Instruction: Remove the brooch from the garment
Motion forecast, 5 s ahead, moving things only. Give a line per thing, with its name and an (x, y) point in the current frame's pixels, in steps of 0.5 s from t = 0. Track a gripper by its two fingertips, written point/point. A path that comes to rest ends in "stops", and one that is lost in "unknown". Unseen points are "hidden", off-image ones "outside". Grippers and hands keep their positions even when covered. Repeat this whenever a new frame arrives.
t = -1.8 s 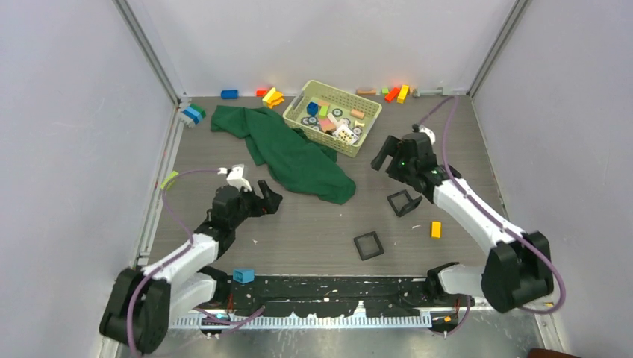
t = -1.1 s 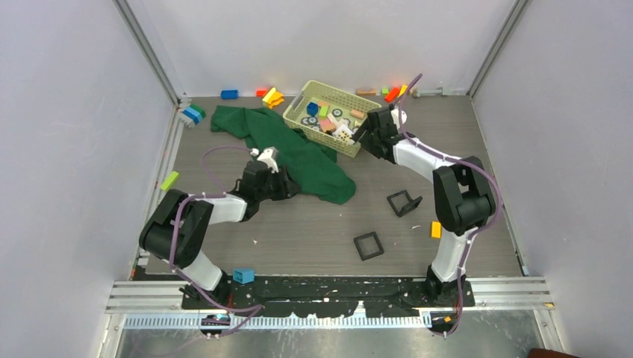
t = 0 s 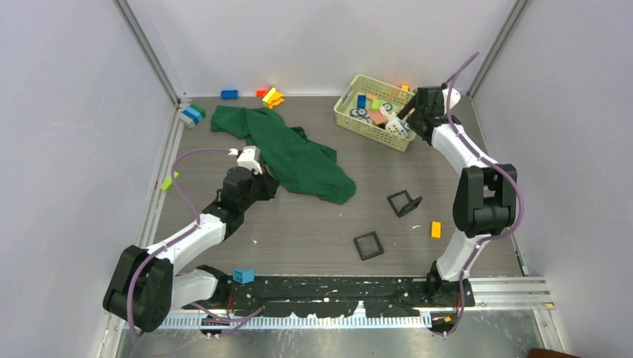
green garment: (283, 153) (283, 153) (282, 153) (276, 150) (285, 153) (290, 155) (290, 155) (310, 137) (271, 147) (243, 174) (270, 190)
small leaf-shaped brooch: hidden hidden hidden hidden (320, 194) (320, 194) (320, 194) hidden hidden (293, 189) (308, 201)
robot's left gripper: (276, 181)/(278, 181) (270, 183)/(274, 183) (268, 185)/(273, 184) (268, 185)/(273, 185) (263, 188)/(276, 187) (277, 183)/(297, 187) (282, 184)/(286, 185) (260, 147)/(260, 147) (188, 104)/(189, 104) (178, 103)/(179, 103) (250, 113)/(250, 113)
robot's right gripper: (403, 116)/(422, 130) (323, 164)/(344, 159) (309, 197)/(322, 189) (318, 184)/(318, 184) (362, 149)/(362, 149) (362, 150)/(362, 150) (364, 147)/(364, 147) (371, 117)/(371, 117) (346, 104)/(346, 104) (321, 124)/(321, 124) (340, 144)/(362, 149)

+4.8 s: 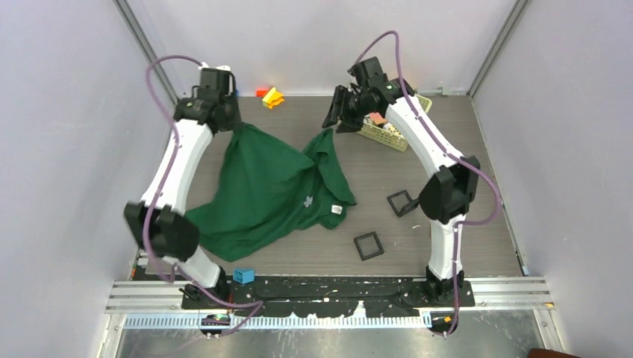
small leaf-shaped brooch: (308, 202) (308, 200) (308, 200) (307, 200) hidden hidden (313, 213) (313, 214) (309, 215) hidden hidden
robot's left gripper: (236, 124)/(236, 124) (230, 105)/(240, 101) (243, 154)/(271, 153) (277, 187)/(295, 190) (306, 197)/(316, 202) (305, 195)/(318, 203) (297, 226)/(303, 228) (302, 239)/(306, 240) (296, 230)/(301, 231) (293, 213)/(307, 219) (293, 208)/(307, 211)
robot's right gripper: (324, 126)/(336, 130) (342, 175)/(368, 177) (317, 193)/(342, 195) (320, 205)/(323, 205) (322, 207)/(323, 207) (321, 206)/(322, 205) (332, 216)/(345, 216) (325, 217)/(346, 217) (319, 218)/(321, 218) (313, 208)/(314, 208) (313, 209)/(314, 209)

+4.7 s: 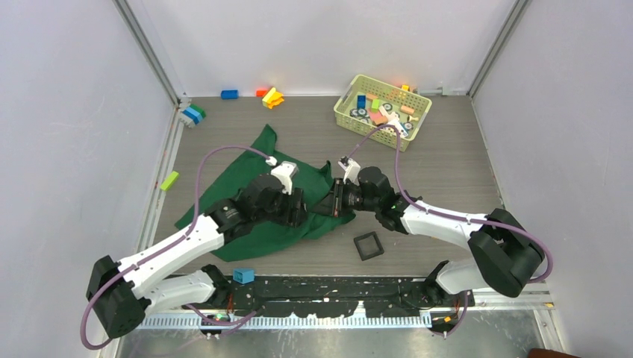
robot's left gripper: (292, 210)/(306, 214) (296, 209)/(308, 212) (301, 210)/(305, 211) (299, 207)/(300, 207) (295, 203)/(295, 203) (303, 204)/(303, 204) (307, 203)/(307, 203) stops
robot's right gripper: (313, 209)/(314, 209) (312, 210)/(313, 210) (313, 212)/(314, 212) (318, 213)/(320, 213) (313, 215)/(327, 216) (308, 200)/(323, 203) (310, 195)/(315, 199) stops

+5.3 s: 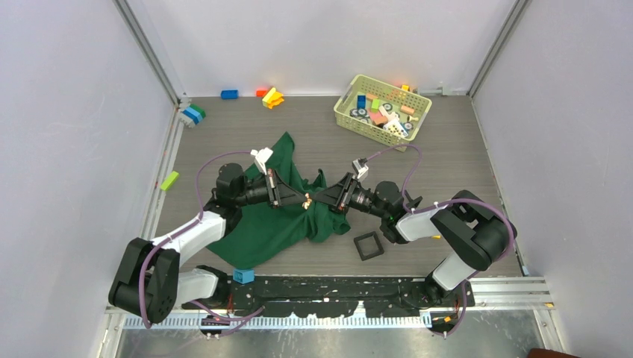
small leaf-shaped brooch: (307, 202) (306, 202) (305, 203) (300, 203) (286, 200) (265, 208) (289, 192) (301, 181) (304, 183) stops
robot's left gripper: (307, 198)/(307, 198) (306, 199)/(307, 198) (306, 200)/(306, 200) (302, 199)/(302, 199) (284, 196)/(285, 196) (264, 204)/(264, 204) (285, 188)/(285, 188) (298, 176)/(298, 176) (301, 178)/(301, 177) stops
robot's right gripper: (311, 196)/(312, 198) (310, 198)/(311, 200) (308, 200)/(309, 202) (308, 204)/(311, 206) (311, 206)/(314, 208) (325, 198)/(333, 199) (331, 197)/(344, 193) (324, 203)/(330, 195) (313, 192)/(315, 187) (311, 188)/(315, 183) (321, 192)/(328, 186)

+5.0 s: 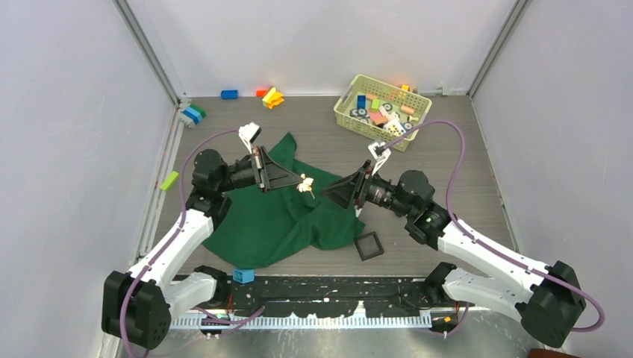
small leaf-shaped brooch: (306, 184) (308, 188) (310, 190) (308, 193) stops
robot's left gripper: (303, 179)/(303, 179) (305, 182)/(305, 182) (307, 185)/(307, 185) (308, 189)/(308, 189) stops
robot's right gripper: (321, 191)/(328, 185) (312, 200)/(318, 194) (310, 197)/(314, 191) (307, 197)/(309, 193) (305, 198)/(308, 193) (308, 208)/(310, 200) (310, 203)/(311, 198) (307, 199)/(308, 197) (307, 198)/(307, 198) (309, 197)/(309, 196) (316, 194)/(320, 192)

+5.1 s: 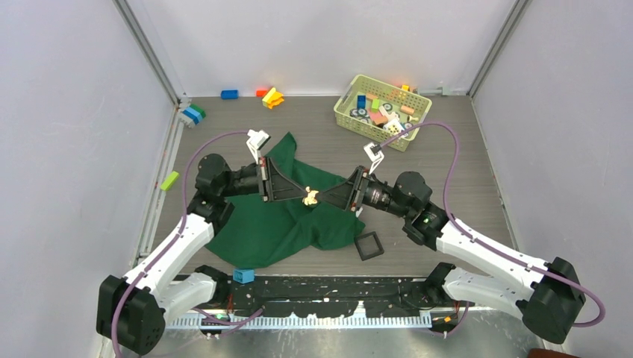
green garment: (280, 207) (280, 207) (277, 198) (271, 183) (270, 180) stops
small leaf-shaped brooch: (311, 197) (320, 223) (311, 216) (294, 188) hidden hidden hidden (357, 201) hidden hidden hidden
black hinged display box: hidden hidden hidden hidden hidden (404, 204) (402, 203) (391, 206) (372, 216) (360, 221) (358, 221)
robot's left gripper: (307, 192)/(307, 192) (316, 209)/(316, 209) (314, 233)/(314, 234) (300, 179)/(301, 179) (335, 189)/(336, 189) (349, 195)/(349, 195) (353, 196)/(353, 197) (356, 205)/(356, 206) (355, 216)/(355, 216) stops
robot's right gripper: (317, 194)/(320, 192) (330, 193)/(343, 193) (359, 198)/(381, 202) (366, 218)/(392, 225) (395, 198)/(420, 215) (406, 191)/(422, 207) (404, 197)/(414, 207) (400, 209)/(403, 211) (379, 215)/(381, 215) (370, 220)/(373, 220) (367, 220)/(370, 220)

